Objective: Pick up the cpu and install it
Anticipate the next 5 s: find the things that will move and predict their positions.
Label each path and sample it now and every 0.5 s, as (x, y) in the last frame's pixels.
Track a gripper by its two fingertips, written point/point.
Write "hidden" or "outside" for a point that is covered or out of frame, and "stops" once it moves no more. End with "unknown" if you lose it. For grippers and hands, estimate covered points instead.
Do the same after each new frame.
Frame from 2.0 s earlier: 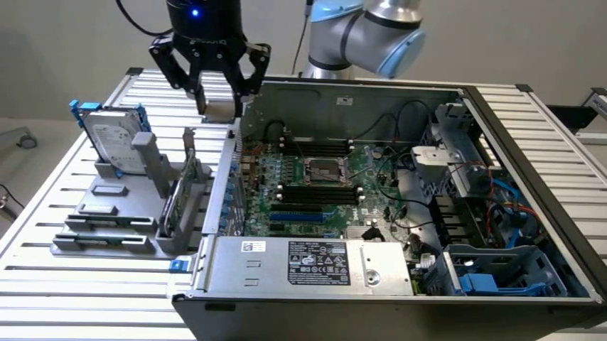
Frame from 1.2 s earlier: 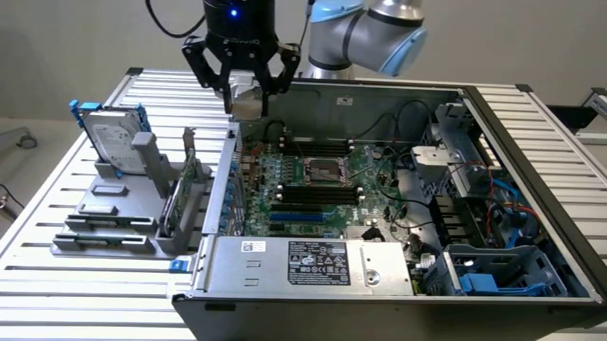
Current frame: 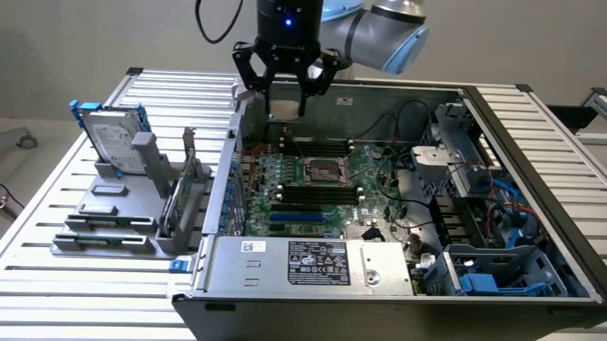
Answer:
silver square CPU: (284, 111) (297, 111) (311, 112) (323, 114) (330, 118) (332, 123) (331, 126) stops
gripper: (298, 114)/(269, 112) (311, 114)/(283, 112) (324, 114)/(297, 112) (336, 116)/(309, 115) (342, 121)/(316, 119) (344, 125)/(318, 124) (344, 129)/(318, 128) stops

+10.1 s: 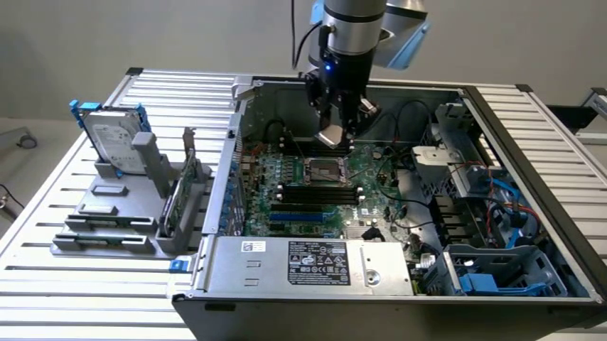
silver square CPU: (331, 136) (331, 138) (331, 139) (331, 141) (331, 142) (331, 143) (331, 144) (331, 145) (332, 147) stops
gripper: (344, 143)/(325, 130) (343, 145)/(326, 131) (342, 147)/(327, 132) (342, 149)/(328, 133) (341, 151)/(329, 134) (340, 153)/(330, 136) (339, 154)/(331, 137) (338, 156)/(332, 139) (337, 158)/(333, 140) (336, 160)/(333, 142) (333, 162)/(332, 144)

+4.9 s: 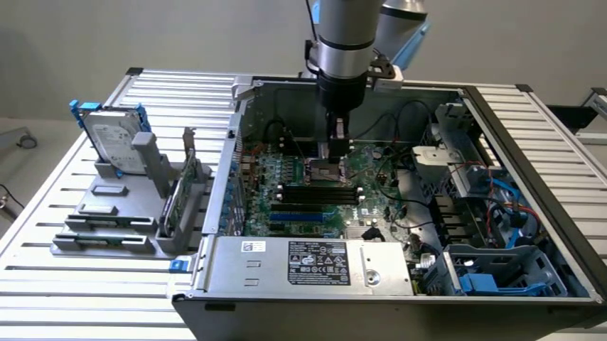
silver square CPU: (330, 150) (327, 151) (325, 153) (323, 154) (323, 157) (323, 159) (323, 162) stops
gripper: (334, 162)/(333, 144) (330, 163)/(329, 146) (326, 165)/(326, 147) (326, 165)/(326, 148) (326, 166)/(326, 148) (326, 169)/(325, 152) (325, 172)/(325, 155) stops

